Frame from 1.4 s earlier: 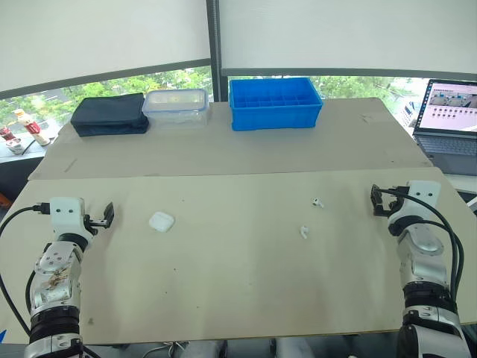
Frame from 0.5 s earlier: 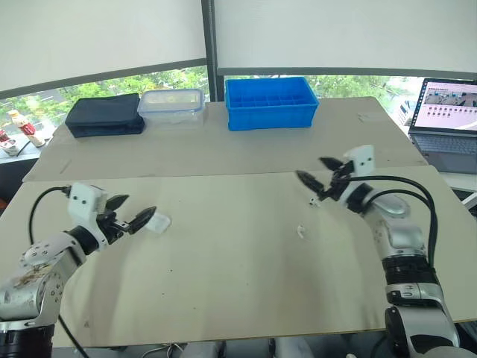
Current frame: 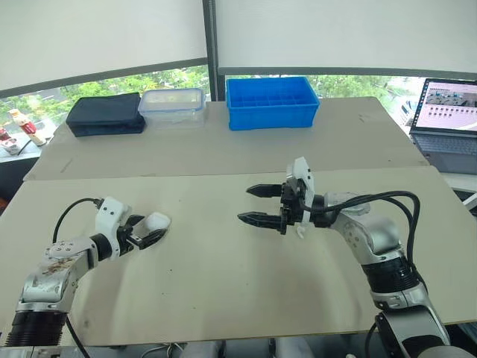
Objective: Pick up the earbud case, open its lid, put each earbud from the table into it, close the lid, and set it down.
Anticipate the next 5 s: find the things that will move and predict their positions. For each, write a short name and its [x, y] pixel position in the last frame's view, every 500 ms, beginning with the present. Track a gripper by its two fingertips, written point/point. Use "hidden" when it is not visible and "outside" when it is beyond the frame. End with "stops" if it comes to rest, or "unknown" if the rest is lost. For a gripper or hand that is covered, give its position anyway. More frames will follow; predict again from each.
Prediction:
white earbud case: [157, 222] [177, 206] [198, 191] [216, 180] [224, 186] [231, 180] [250, 186] [234, 195] [226, 194] [225, 195] [221, 191]
left gripper: [145, 216]/[167, 230] [170, 197]/[186, 216] [194, 177]/[206, 203] [216, 164]/[223, 194] [226, 172]/[229, 201] [225, 170]/[231, 204] [213, 170]/[221, 198] [219, 181]/[223, 196] [219, 187]/[222, 201] [223, 188]/[223, 201] [219, 186]/[220, 198]
right gripper: [237, 216]/[246, 191] [229, 209]/[239, 188] [220, 201]/[233, 185] [213, 197]/[226, 183] [206, 198]/[221, 184] [215, 191]/[226, 182] [239, 195]/[250, 184] [223, 204]/[233, 189] [217, 203]/[226, 187] [217, 203]/[225, 189] [217, 200]/[227, 185]

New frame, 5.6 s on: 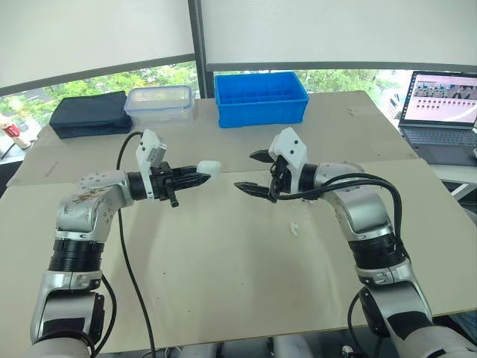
white earbud case: [209, 170] [215, 174] [219, 182] [212, 156] [206, 156] [204, 153] [203, 152] [201, 159] [198, 160] stops
white earbud: [294, 229] [294, 229] [294, 229] hidden [299, 230] [304, 230] [314, 230] [396, 257] [404, 262] [402, 261] [395, 259]
white earbud: [306, 199] hidden [308, 198] hidden [313, 201] [314, 202] [315, 202] [313, 201] [319, 204] [318, 206] [314, 204]
left gripper: [207, 169]/[211, 176] [214, 173]/[218, 181] [217, 182]/[221, 191] [209, 158]/[217, 165] [205, 160]/[212, 166] [202, 157]/[211, 163] [201, 156]/[209, 162] [200, 162]/[208, 168] [196, 163]/[205, 168] stops
right gripper: [234, 184]/[249, 156] [218, 181]/[236, 157] [226, 163]/[247, 142] [272, 208]/[295, 193] [288, 231]/[308, 223] [295, 232]/[307, 226] [309, 233]/[315, 227] [394, 263]/[396, 254] [400, 267]/[399, 248] [399, 268]/[402, 255] [392, 265]/[395, 254]

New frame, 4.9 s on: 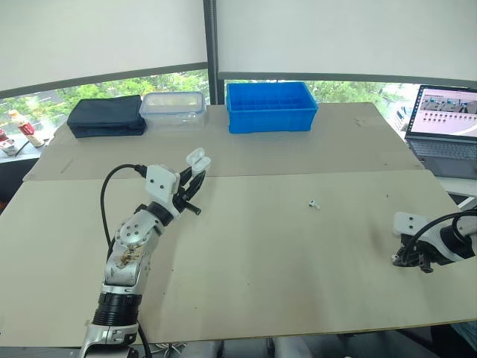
white earbud case: [198, 162] [200, 162] [200, 163] [200, 164] [209, 169] [212, 173] [213, 176] stops
white earbud: [395, 259] [394, 258] hidden hidden [409, 268] [403, 262] [400, 259] stops
white earbud: [314, 204] [314, 204] [313, 204] [313, 204] [325, 205] [318, 202] stops
left gripper: [197, 165]/[206, 170] [198, 165]/[207, 171] [198, 166]/[207, 172] [198, 167]/[207, 172] [206, 172]/[215, 177] [210, 176]/[218, 182] [211, 179]/[219, 185] stops
right gripper: [393, 264]/[396, 254] [388, 268]/[390, 251] [384, 263]/[386, 256] [383, 263]/[385, 256] [312, 195]/[317, 192] [368, 238]/[365, 224] [393, 260]/[385, 241] [398, 267]/[388, 248] [399, 268]/[388, 250] stops

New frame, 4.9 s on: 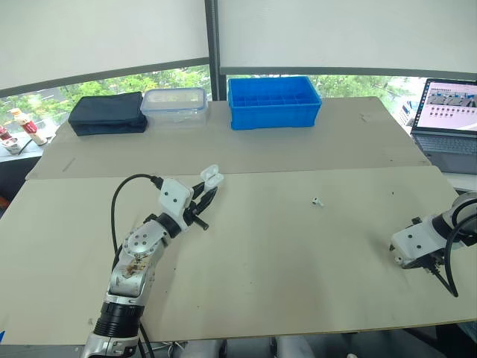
white earbud case: [212, 177] [211, 177] [219, 176] [225, 171] [229, 165] [234, 159] [230, 163] [225, 167] [222, 171] stops
white earbud: [399, 260] [396, 258] [307, 189] [262, 161] [247, 160] [232, 159] [228, 164] [224, 169] [221, 173] stops
left gripper: [209, 181]/[218, 187] [209, 180]/[217, 186] [217, 179]/[225, 185] [223, 175]/[231, 181] [227, 169]/[235, 176] [232, 163]/[240, 171] [227, 167]/[235, 174] [223, 171]/[231, 177] [219, 174]/[227, 180] stops
right gripper: [402, 267]/[390, 251] [398, 263]/[393, 254] [303, 195]/[306, 188] [257, 165]/[262, 160] [242, 162]/[247, 158] [227, 160]/[233, 156] [250, 160]/[257, 155] [272, 161]/[281, 154] [291, 165]/[302, 158] [298, 187]/[307, 178] [304, 203]/[311, 195]

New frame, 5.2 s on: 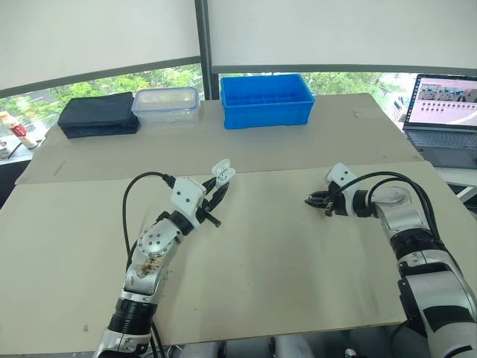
white earbud case: [224, 172] [223, 171] [220, 173] [219, 174] [220, 174] [221, 176] [220, 179] [219, 180] stops
white earbud: [223, 175] [222, 173] [220, 175] [218, 176] [220, 176] [220, 179] [220, 181] [219, 183] stops
white earbud: [311, 198] [383, 242] hidden hidden hidden hidden [428, 265] stops
left gripper: [221, 175]/[230, 182] [220, 175]/[229, 180] [218, 176]/[227, 182] [217, 177]/[225, 183] [218, 178]/[226, 183] [219, 180]/[227, 185] [218, 182]/[227, 187] [217, 183]/[226, 188] stops
right gripper: [305, 201]/[310, 195] [380, 247]/[382, 239] [412, 268]/[411, 256] [415, 271]/[415, 258] [417, 272]/[420, 261] [421, 271]/[425, 261] [425, 270]/[430, 260] [427, 271]/[428, 259] [429, 272]/[425, 257] [427, 273]/[421, 257] [423, 271]/[418, 257]

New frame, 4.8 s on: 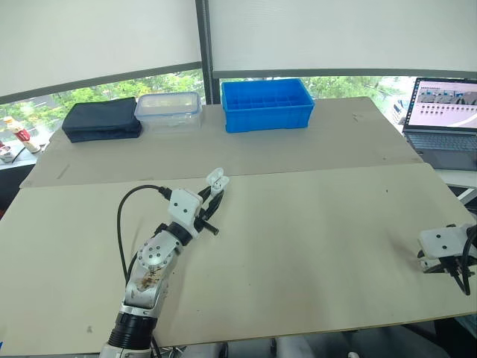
white earbud case: [218, 182] [217, 182] [219, 179] [226, 169] [234, 158] [238, 159] [242, 160] [243, 160] [246, 164] [257, 187] [259, 198]
white earbud: [217, 184] [216, 184] [218, 182] [225, 171] [233, 160] [236, 161] [240, 162] [241, 162] [244, 166] [254, 189] hidden
white earbud: [426, 263] [424, 263] [383, 240] [296, 180] [253, 144] [249, 149] [245, 154] [246, 157] [249, 164] [262, 188] hidden
left gripper: [215, 185]/[224, 189] [214, 185]/[223, 189] [216, 182]/[225, 188] [223, 172]/[232, 178] [231, 161]/[240, 168] [235, 162]/[244, 169] [238, 163]/[247, 170] [240, 163]/[250, 170] [243, 168]/[253, 174] [252, 189]/[259, 198] [254, 196]/[261, 206]
right gripper: [423, 272]/[417, 257] [423, 270]/[418, 258] [381, 245]/[381, 236] [291, 184]/[297, 177] [248, 146]/[255, 140] [246, 149]/[252, 143] [244, 151]/[250, 145] [246, 155]/[256, 147] [253, 159]/[264, 150] [266, 161]/[272, 158] [253, 178]/[258, 174]

